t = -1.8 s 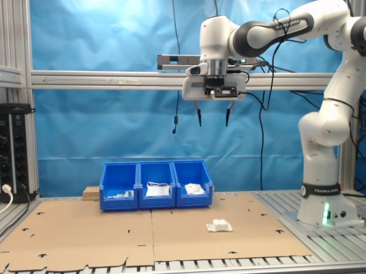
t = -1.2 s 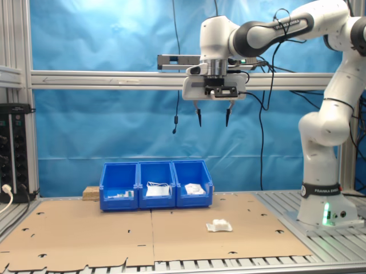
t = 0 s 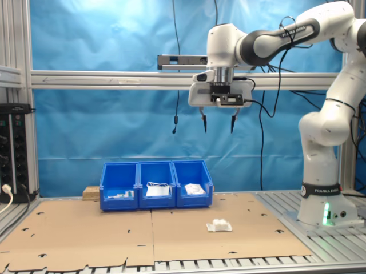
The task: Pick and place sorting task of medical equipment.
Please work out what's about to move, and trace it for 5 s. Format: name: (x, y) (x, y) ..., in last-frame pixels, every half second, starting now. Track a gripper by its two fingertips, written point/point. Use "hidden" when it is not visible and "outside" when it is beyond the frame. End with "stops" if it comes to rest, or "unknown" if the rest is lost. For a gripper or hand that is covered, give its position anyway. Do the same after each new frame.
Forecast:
gripper: (207, 135)/(231, 135) (210, 155)/(233, 155) (212, 170)/(234, 170) (216, 187)/(238, 184) (216, 195)/(239, 192) (214, 208)/(237, 206) (210, 219)/(233, 219) (207, 222)/(229, 224) (207, 223)/(229, 225) (210, 224)/(232, 226) (210, 224)/(232, 226)

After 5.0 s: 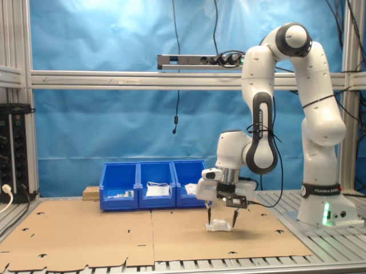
white wrapped gauze packet: (220, 225) (220, 225) (220, 225) (220, 225) (221, 225) (220, 224) (213, 213) (202, 185) (201, 164) (206, 157) (209, 151)
gripper: (210, 224)/(232, 226) (209, 224)/(232, 226) (210, 224)/(232, 227) (211, 225)/(233, 227) (214, 226)/(230, 227) (219, 226)/(223, 226) (211, 216)/(215, 217) (198, 186)/(202, 187) (199, 163)/(202, 164) (206, 154)/(210, 155) (208, 152)/(211, 152)

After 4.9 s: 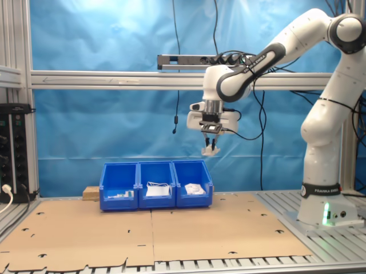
white wrapped gauze packet: (210, 151) (204, 155) (197, 158) (192, 159) (190, 159) (190, 159) (190, 169) (190, 188) stops
gripper: (209, 152)/(212, 152) (201, 155)/(205, 155) (196, 159)/(199, 159) (190, 160)/(193, 161) (189, 160)/(191, 160) (189, 160)/(192, 161) (190, 160)/(192, 161) (184, 158)/(195, 160) (179, 154)/(194, 156) (170, 132)/(188, 137) (180, 121)/(202, 125)

